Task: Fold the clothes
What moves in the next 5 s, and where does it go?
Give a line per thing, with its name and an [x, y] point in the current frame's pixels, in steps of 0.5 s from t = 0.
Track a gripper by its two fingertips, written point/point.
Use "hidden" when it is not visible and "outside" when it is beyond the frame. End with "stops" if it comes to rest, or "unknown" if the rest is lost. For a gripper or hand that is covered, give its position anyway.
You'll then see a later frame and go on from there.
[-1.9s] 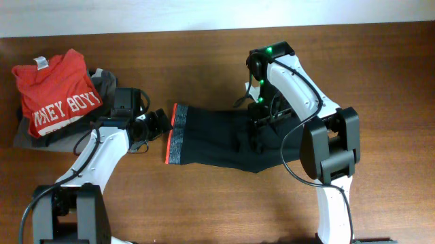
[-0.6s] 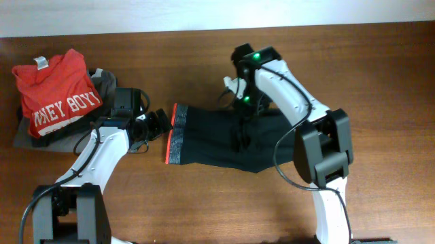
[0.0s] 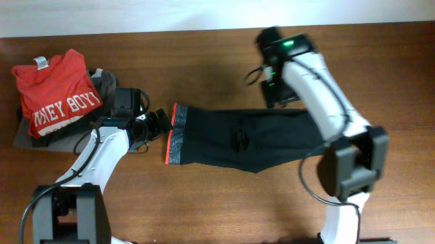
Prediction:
black shorts with red waistband: [245, 138] [245, 138] [245, 138] [250, 138] [246, 136] [226, 133] [207, 130] [205, 129] [214, 130] [224, 131] [227, 131]
robot's left gripper: [143, 139]/[169, 124] [148, 136]/[174, 125] [161, 141]/[185, 131] [181, 143]/[196, 135] [187, 145]/[192, 142] [182, 144]/[183, 144] [145, 133]/[145, 133] [150, 111]/[150, 111] [200, 107]/[200, 107] [218, 109]/[218, 109] [226, 112]/[227, 112]
robot's right gripper: [275, 104]/[294, 99] [311, 112]/[333, 113] [310, 118]/[331, 119] [310, 118]/[331, 119] [310, 118]/[331, 119] [310, 118]/[331, 119] [310, 118]/[331, 119] [310, 117]/[331, 118] [310, 117]/[331, 118] [308, 116]/[329, 118] [288, 117]/[304, 116]

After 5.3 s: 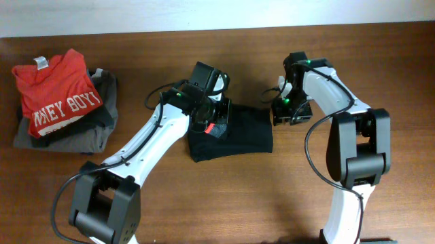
robot's left gripper: [227, 112]/[228, 112] [229, 115]/[231, 115] [240, 124]/[242, 124] [240, 120]/[247, 121] [206, 110]/[215, 111] [197, 112]/[207, 113] [195, 116]/[207, 117] [193, 118]/[208, 119] stops
robot's right gripper: [274, 124]/[289, 123] [265, 130]/[280, 128] [265, 129]/[279, 127] [265, 129]/[280, 128] [286, 109]/[302, 110] [249, 119]/[265, 116] [251, 149]/[267, 145] [268, 144]/[285, 141] [258, 110]/[276, 106] [253, 118]/[270, 114] [257, 118]/[264, 116]

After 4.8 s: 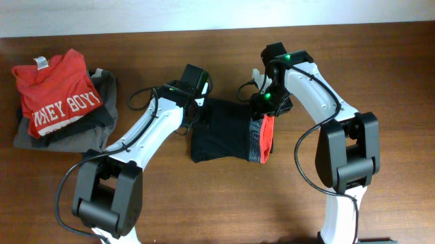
black shorts with red waistband: [232, 130] [234, 126] [239, 121] [240, 122] [236, 122] [226, 120] [217, 122] [212, 122] [211, 121] [204, 119] [192, 118]
robot's left gripper: [192, 119]/[208, 120] [191, 119]/[209, 120] [194, 125]/[210, 127] [200, 133]/[213, 135] [193, 128]/[206, 130] [167, 109]/[186, 107] [169, 125]/[195, 120] [182, 140]/[209, 133] [198, 149]/[224, 142] [179, 139]/[204, 129] [166, 139]/[189, 124]
robot's right gripper: [253, 119]/[268, 115] [263, 116]/[263, 116] [274, 96]/[274, 96] [282, 99]/[282, 99] [282, 115]/[285, 114] [267, 131]/[269, 130] [249, 137]/[253, 135] [246, 134]/[251, 132] [246, 134]/[251, 133] [247, 125]/[257, 122] [251, 105]/[264, 102]

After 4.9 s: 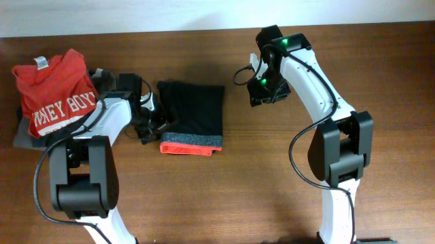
black shorts with red waistband: [192, 118] [196, 119] [196, 119] [177, 107] [148, 88] [127, 57] [97, 24] [68, 23] [44, 41] [19, 60] [37, 73]
robot's left gripper: [163, 137]/[185, 121] [175, 143]/[195, 133] [183, 143]/[187, 141] [179, 143]/[180, 143] [139, 92]/[141, 92] [106, 56]/[108, 56] [91, 19]/[94, 19] [39, 36]/[41, 35] [14, 35]/[17, 33] [7, 60]/[9, 58] [40, 57]/[41, 56]

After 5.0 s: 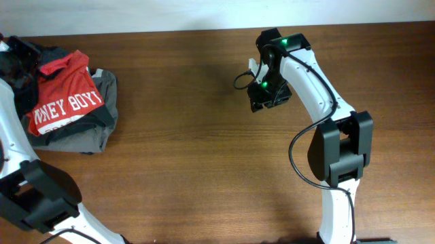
black shorts with red waistband: [37, 73] [41, 64] [57, 76] [65, 81] [65, 81] [66, 82] [67, 82] [68, 83] [71, 88] [68, 88] [66, 89]
robot's left gripper: [40, 57]/[41, 56] [46, 47]/[47, 45] [82, 77]/[83, 75] [74, 82]/[76, 81] [68, 93]/[79, 80] [75, 100]/[84, 90] [58, 86]/[78, 66] [58, 87]/[74, 69] [69, 117]/[83, 100] [55, 115]/[71, 93] [42, 83]/[55, 65]

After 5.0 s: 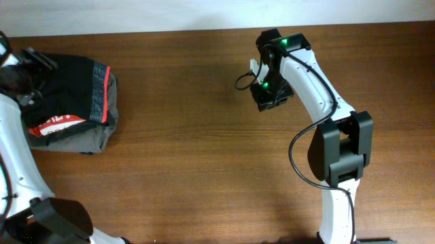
robot's left gripper: [42, 83]/[55, 65] [62, 111]/[64, 107] [52, 122]/[57, 112] [52, 98]/[73, 82] [111, 98]/[145, 93] [115, 136]/[149, 130] [105, 150]/[142, 143] [87, 174]/[131, 170] [78, 188]/[121, 181] stops
robot's right gripper: [260, 110]/[267, 108] [259, 110]/[267, 108] [259, 111]/[268, 108] [251, 107]/[262, 105] [268, 97]/[293, 103] [285, 107]/[314, 115] [303, 110]/[337, 115] [311, 155]/[349, 154] [316, 173]/[356, 170] stops

